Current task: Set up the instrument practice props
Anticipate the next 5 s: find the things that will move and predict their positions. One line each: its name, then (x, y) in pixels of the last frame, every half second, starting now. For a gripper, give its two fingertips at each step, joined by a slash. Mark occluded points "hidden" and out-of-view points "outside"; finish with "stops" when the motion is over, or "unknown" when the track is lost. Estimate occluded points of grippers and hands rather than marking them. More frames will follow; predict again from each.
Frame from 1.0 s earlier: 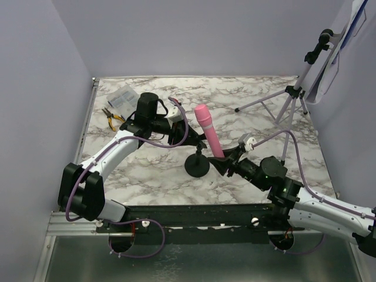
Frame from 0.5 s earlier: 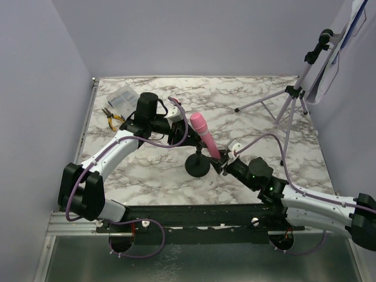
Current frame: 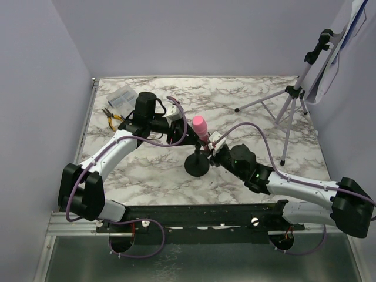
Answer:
pink toy microphone: (202, 133) (203, 133) (203, 133) (202, 133) (201, 132) (201, 129) (200, 126) (199, 127) (198, 126) (196, 120) (220, 108)
black round-base microphone stand: (197, 159) (196, 159) (196, 159) (195, 160) (194, 159) (193, 158) (193, 156) (193, 157) (192, 156) (191, 151) (209, 137)
robot's left gripper: (197, 134)/(196, 143) (199, 131)/(198, 148) (203, 134)/(202, 146) (203, 136)/(202, 143) (202, 135)/(202, 142) (201, 132)/(201, 139) (201, 129)/(201, 136) (198, 116)/(200, 138) (189, 110)/(195, 135) (169, 96)/(186, 117) (163, 91)/(182, 109)
robot's right gripper: (201, 150)/(206, 144) (199, 161)/(214, 147) (202, 166)/(217, 157) (195, 172)/(208, 163) (191, 165)/(201, 158) (192, 165)/(201, 158) (189, 164)/(202, 156) (188, 166)/(201, 156) (188, 162)/(197, 155) (186, 155)/(191, 152) (207, 139)/(210, 138)

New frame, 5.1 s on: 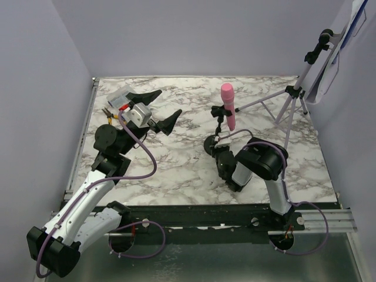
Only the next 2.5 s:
pink toy microphone: (229, 106) (252, 108) (257, 109) stops
black round-base microphone stand: (216, 133) (235, 134) (239, 135) stops
robot's left gripper: (162, 91)/(182, 109) (163, 91)/(182, 109) (163, 91)/(182, 109) (164, 91)/(182, 109) (150, 87)/(172, 101) (130, 87)/(154, 99)
robot's right gripper: (215, 138)/(217, 138) (237, 140)/(240, 140) (231, 143)/(250, 144) (231, 142)/(248, 145) (259, 123)/(276, 127) (285, 122)/(300, 121)

